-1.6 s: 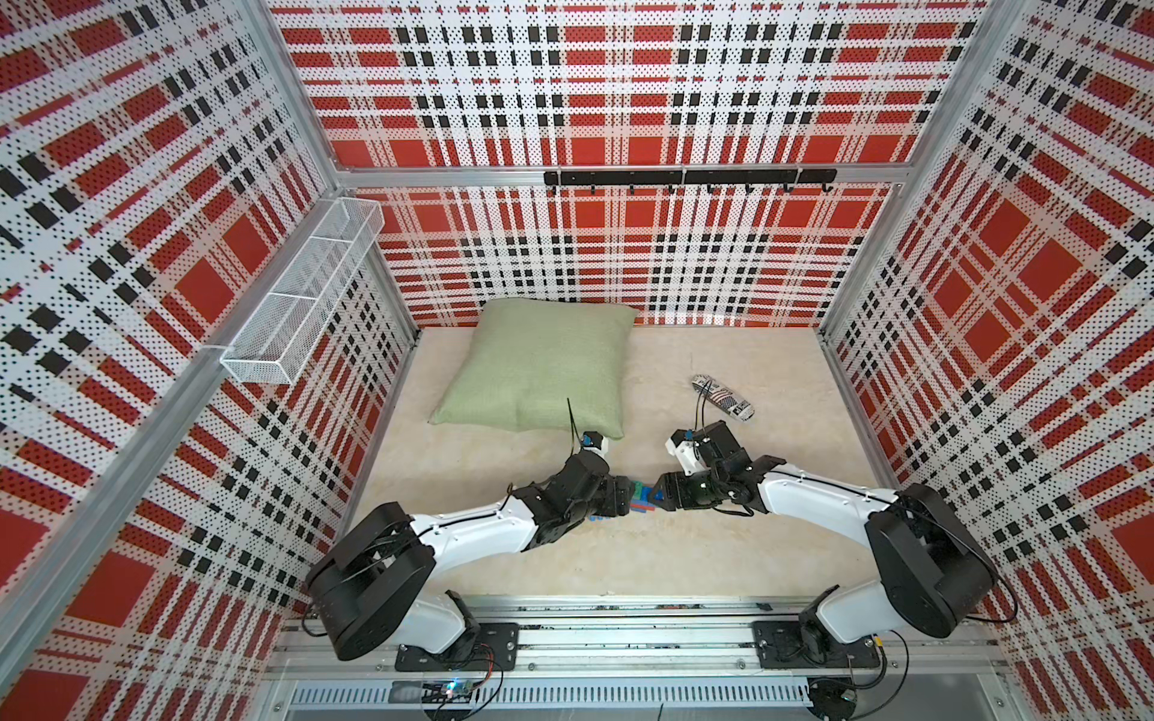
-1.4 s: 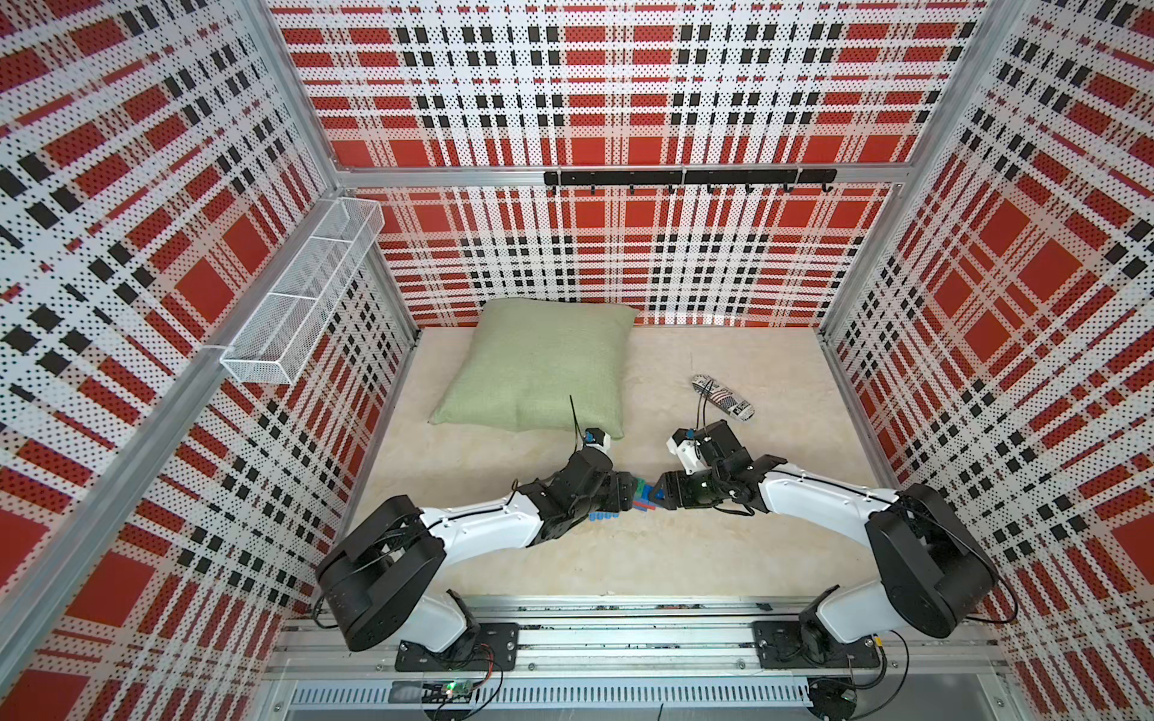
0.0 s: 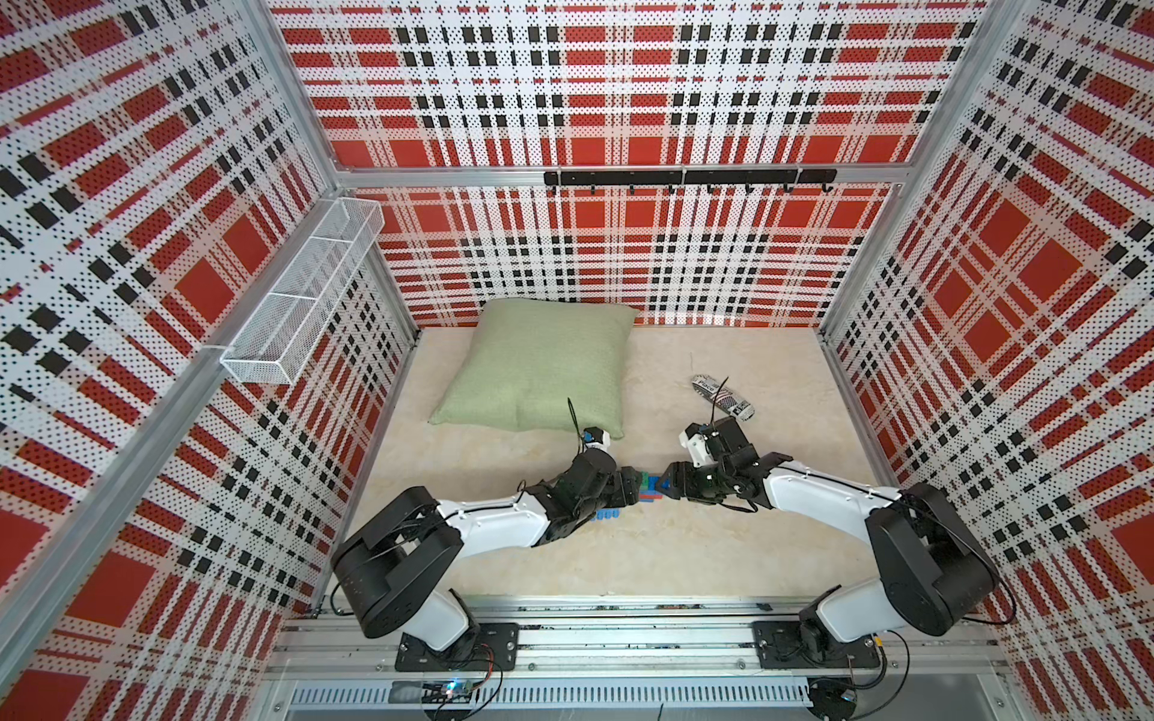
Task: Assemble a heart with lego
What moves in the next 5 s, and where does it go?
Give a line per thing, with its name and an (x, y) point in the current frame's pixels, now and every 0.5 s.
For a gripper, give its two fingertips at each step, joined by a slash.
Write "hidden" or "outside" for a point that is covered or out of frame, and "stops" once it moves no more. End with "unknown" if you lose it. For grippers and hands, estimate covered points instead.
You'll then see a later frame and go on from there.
multicolour lego assembly: (651, 487) (649, 483) (633, 487) (616, 491) (617, 491) (629, 490) (629, 490) (629, 490) hidden hidden hidden
robot's left gripper: (609, 479)/(639, 476) (607, 452)/(639, 450) (583, 457)/(614, 455) (567, 466)/(596, 463) (560, 479)/(588, 476) (562, 481)/(590, 479) (561, 481)/(589, 478) (539, 479)/(566, 472) (533, 479)/(560, 471) (535, 483)/(562, 475) (546, 471)/(573, 465)
robot's right gripper: (657, 486)/(679, 490) (662, 484)/(685, 489) (666, 483)/(689, 486) (627, 484)/(653, 482) (624, 484)/(650, 483) (634, 483)/(656, 486) (641, 477)/(666, 478) (598, 525)/(619, 504) (597, 522)/(611, 498) (604, 521)/(612, 507) (617, 515)/(624, 506)

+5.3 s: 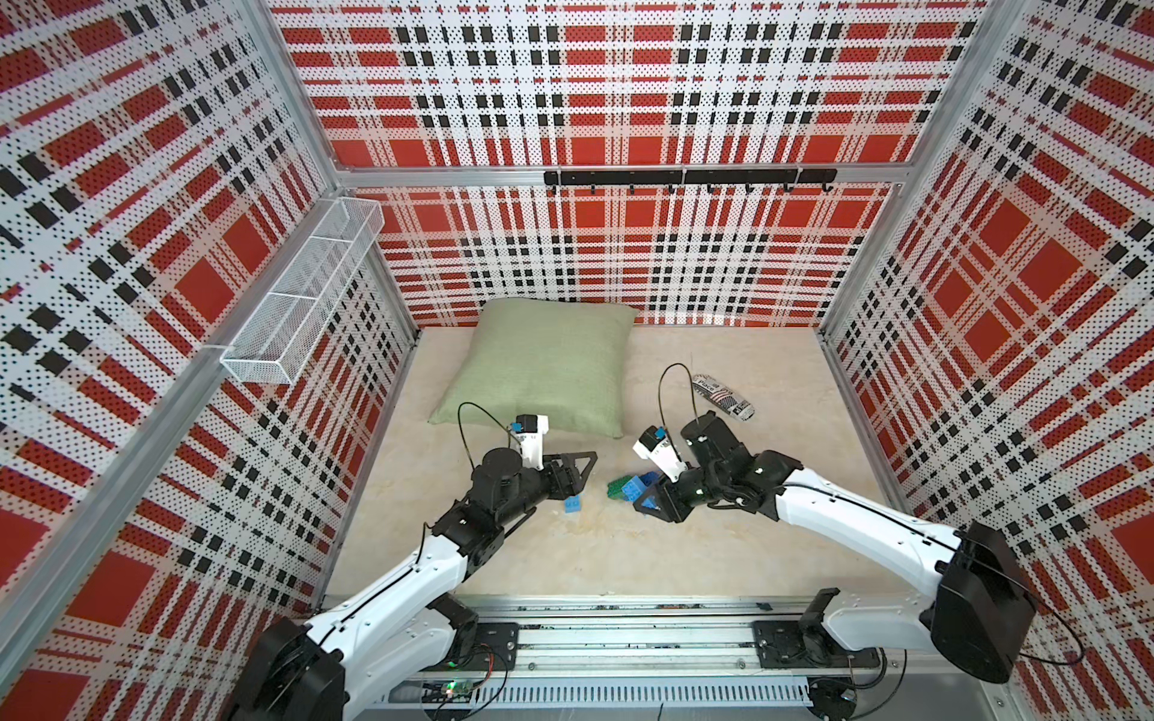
long light blue brick: (647, 499) (643, 510) (648, 496) (656, 482) (658, 481) (658, 483) (652, 471) (649, 469) (639, 480) stops
robot's left gripper: (573, 457)/(596, 456) (619, 460)/(637, 465) (606, 487)/(624, 489) (620, 463)/(643, 487) (643, 465)/(660, 495) (657, 475)/(664, 491) (650, 464)/(657, 480) (642, 455)/(656, 480) (593, 443)/(615, 452) (599, 466)/(617, 467) (608, 478)/(623, 480)
robot's right gripper: (635, 508)/(642, 501) (641, 513)/(645, 508) (649, 491)/(654, 490) (657, 470)/(662, 473) (659, 470)/(665, 474) (658, 472)/(664, 476) (649, 462)/(660, 468) (646, 462)/(654, 465) (631, 467)/(641, 469) stops

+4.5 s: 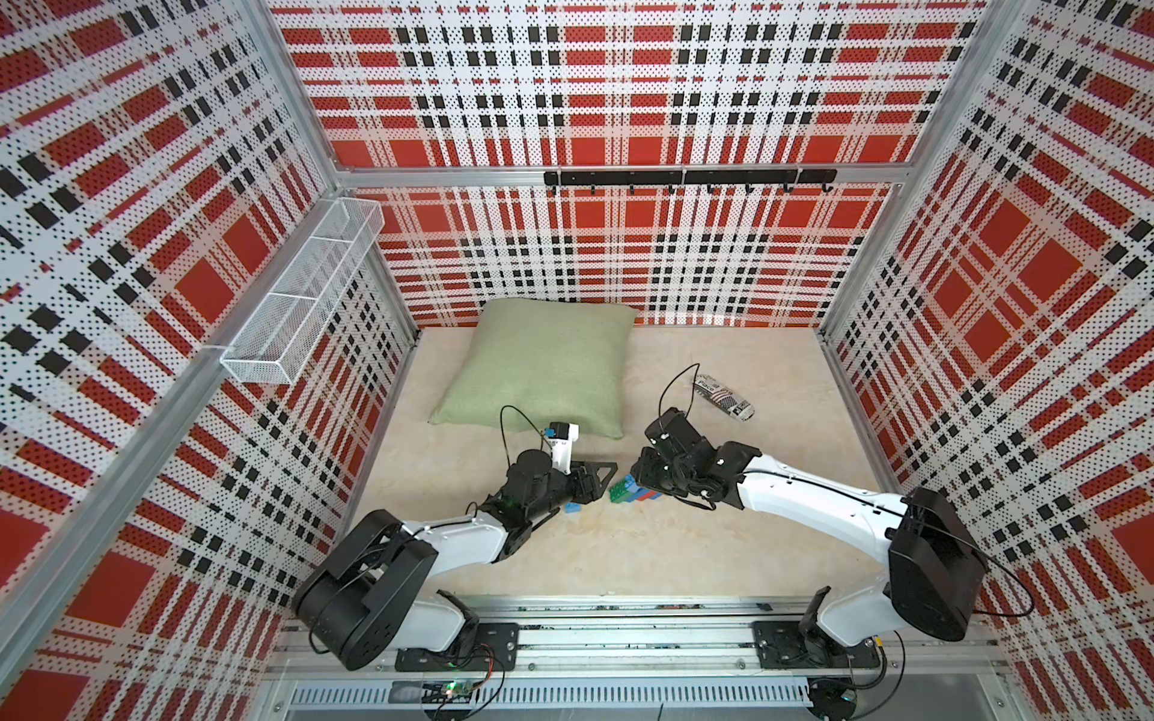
robot's left gripper: (600, 466)/(617, 468) (608, 479)/(624, 481) (613, 478)/(628, 481) (618, 476)/(633, 479) (624, 475)/(639, 478) (628, 478)/(643, 481) stops
robot's right gripper: (633, 470)/(644, 474) (636, 467)/(647, 470) (637, 469)/(647, 473) (639, 472)/(649, 475) (643, 472)/(655, 476) (648, 472)/(664, 479) (653, 466)/(677, 477) stops

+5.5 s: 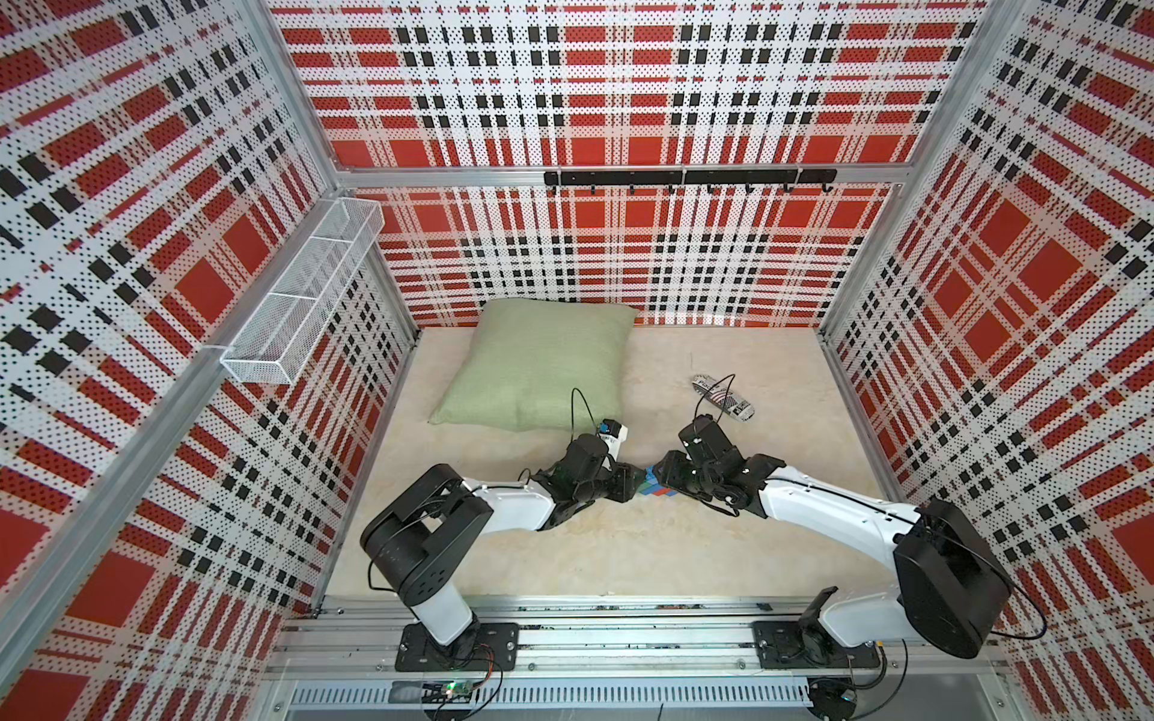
small blue brick: hidden hidden hidden hidden hidden (691, 479) hidden hidden hidden hidden (651, 463)
robot's left gripper: (632, 474)/(647, 477) (628, 470)/(643, 474) (610, 444)/(628, 447) (607, 447)/(625, 449) (612, 453)/(630, 456) (608, 447)/(627, 450) (600, 449)/(619, 451) (597, 449)/(616, 451) stops
robot's right gripper: (655, 471)/(672, 478) (651, 470)/(667, 478) (645, 468)/(656, 478) (650, 468)/(657, 481) (654, 470)/(664, 486) (678, 452)/(701, 468) (681, 483)/(711, 493) (689, 479)/(709, 483) (696, 483)/(713, 482) (672, 462)/(686, 454) (650, 469)/(660, 457)

